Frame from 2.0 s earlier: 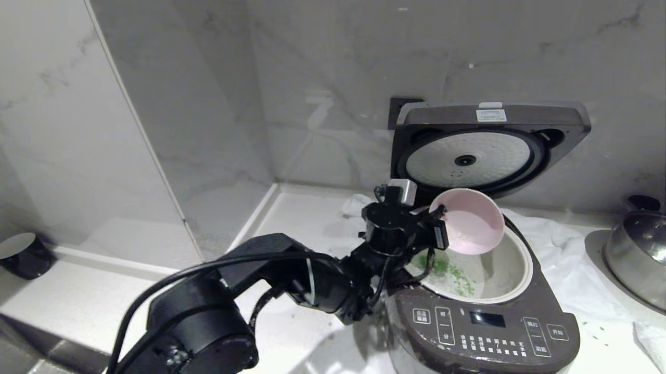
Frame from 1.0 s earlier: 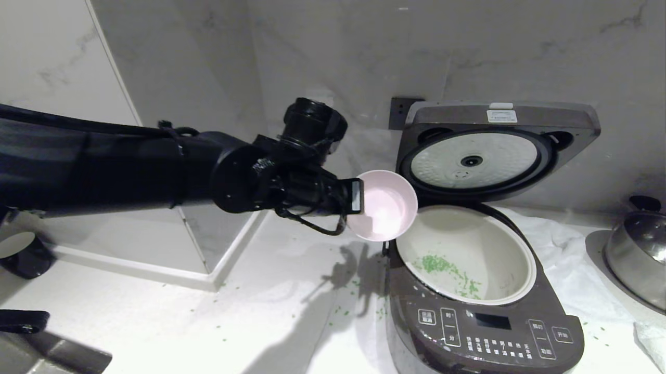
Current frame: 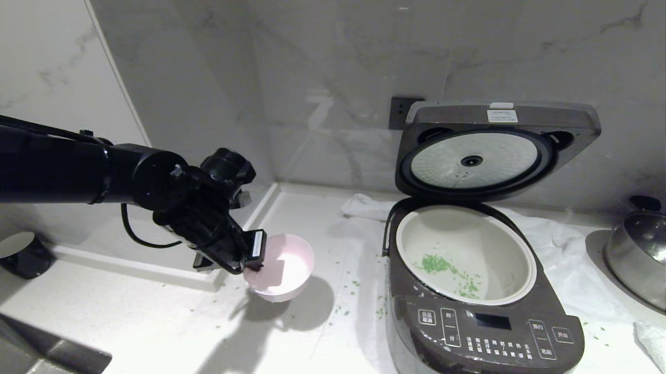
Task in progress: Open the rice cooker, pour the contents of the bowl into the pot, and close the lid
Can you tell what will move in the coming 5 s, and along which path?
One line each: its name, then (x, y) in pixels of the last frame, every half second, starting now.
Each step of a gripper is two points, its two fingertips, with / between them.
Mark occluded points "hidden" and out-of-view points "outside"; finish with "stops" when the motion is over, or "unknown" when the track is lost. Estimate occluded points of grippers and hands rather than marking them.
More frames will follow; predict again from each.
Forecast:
pink bowl: (279, 267) (274, 283) (261, 300) (246, 321) (240, 327) (236, 328) stops
robot's left gripper: (257, 267)/(259, 267) (256, 280)/(258, 280) (244, 302)/(246, 301) (227, 323)/(229, 323) (212, 332)/(213, 331) (202, 328)/(229, 322) (201, 312)/(243, 304) (215, 281)/(262, 271) (225, 262)/(261, 254) (218, 242)/(219, 241) (114, 202)/(116, 202)

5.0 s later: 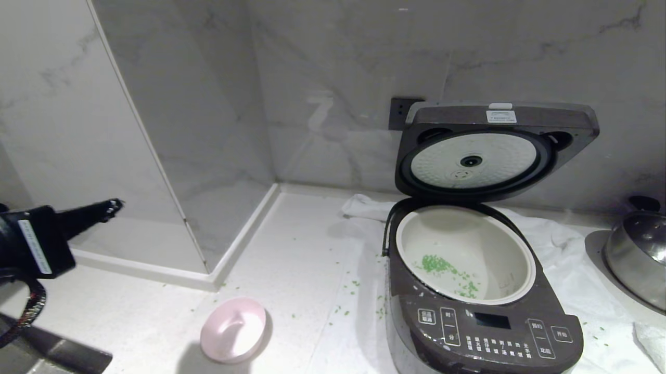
pink bowl: (233, 330) (233, 330) (233, 330) (233, 330) (232, 330) (216, 331) (180, 331) stops
rice cooker lid: (490, 149) (489, 149) (488, 150) (488, 150) (486, 150) (466, 150) (423, 150) stops
robot's left gripper: (114, 202)/(116, 202) outside outside outside outside outside outside outside outside outside outside

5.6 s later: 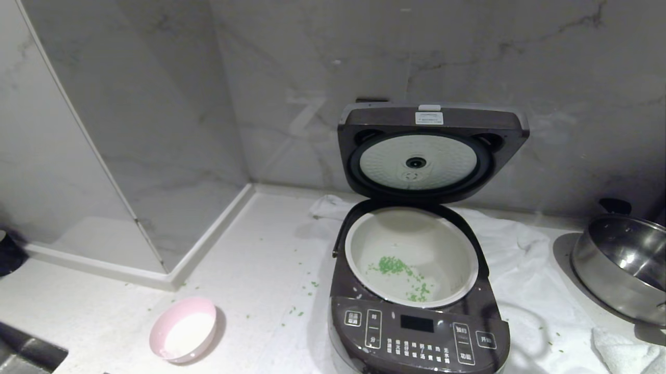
rice cooker lid: (428, 151) (429, 151) (429, 154) (428, 151) (428, 150) (428, 151) (429, 153) (430, 156) (430, 172) (429, 192) (425, 210)
robot's right gripper: outside (468, 49)/(469, 49) (444, 92)/(444, 92) (454, 125)/(455, 125) (481, 156)/(482, 156) (499, 48)/(500, 48) (459, 90)/(460, 90) (439, 104)/(440, 104) (460, 141)/(461, 141) (464, 174)/(465, 174) (456, 205)/(457, 205)

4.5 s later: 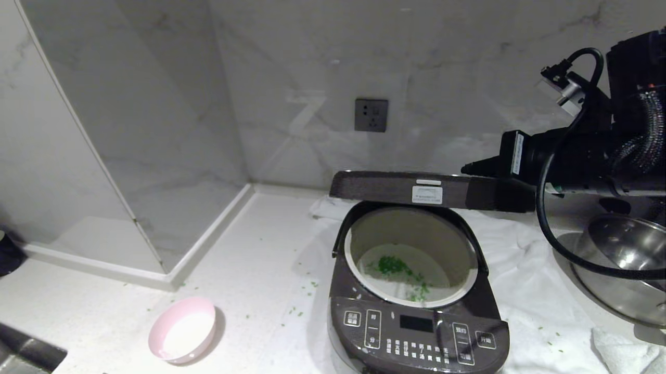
rice cooker lid: (429, 191) (426, 209) (422, 226) (419, 240) (415, 247) (416, 243) (422, 230) (429, 175) (430, 158) stops
robot's left gripper: outside outside outside outside outside outside outside outside (2, 169)/(4, 169) (198, 40)/(199, 39) (281, 35)/(282, 34)
robot's right gripper: (464, 172)/(465, 173) (457, 202)/(458, 202) (456, 228)/(457, 229) (448, 260)/(449, 260) (442, 294)/(442, 294) (435, 323)/(436, 323) (436, 312)/(437, 313) (456, 272)/(457, 273) (502, 195)/(503, 196) (533, 84)/(533, 84) (474, 88)/(474, 88)

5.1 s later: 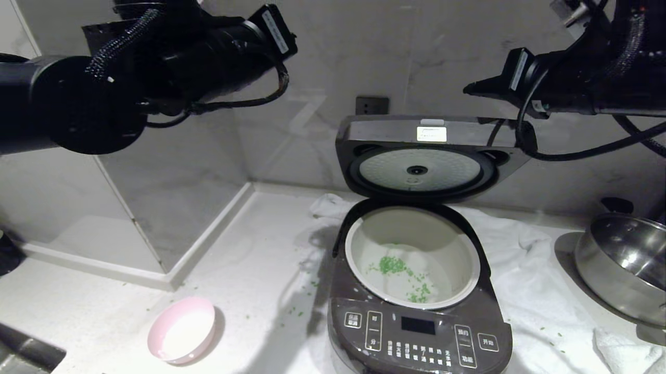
rice cooker lid: (431, 156) (421, 171) (431, 193) (428, 214) (424, 228) (420, 241) (416, 249) stops
robot's left gripper: (289, 40)/(291, 38) (344, 71)/(345, 70) (355, 151)/(357, 151) (344, 195)/(346, 195) (354, 203)/(356, 204) (354, 227)/(356, 228) (360, 257)/(362, 257) (363, 273)/(365, 274) (365, 280)/(366, 281) (364, 290)/(366, 291) (366, 271)/(368, 271)
robot's right gripper: (468, 91)/(469, 92) (440, 131)/(441, 132) (450, 162)/(451, 162) (451, 181)/(452, 181) (443, 213)/(443, 213) (444, 233)/(445, 234) (444, 249)/(444, 249) (443, 261)/(444, 261) (441, 268)/(442, 268) (438, 275)/(438, 275) (440, 256)/(440, 257)

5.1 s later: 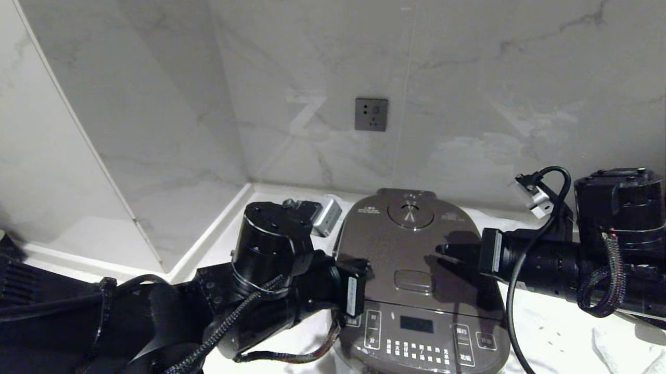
robot's left gripper: (365, 264)/(367, 265) (345, 233)/(346, 233) (220, 200)/(221, 200) outside outside outside outside outside outside stops
robot's right gripper: (440, 253)/(441, 253) (450, 242)/(451, 243) (477, 232)/(478, 232) (504, 238)/(504, 239) (530, 249)/(531, 249) (539, 253)/(540, 253) (545, 261)/(546, 261) (548, 265)/(548, 265) (533, 286)/(533, 286) (525, 349)/(526, 349) outside

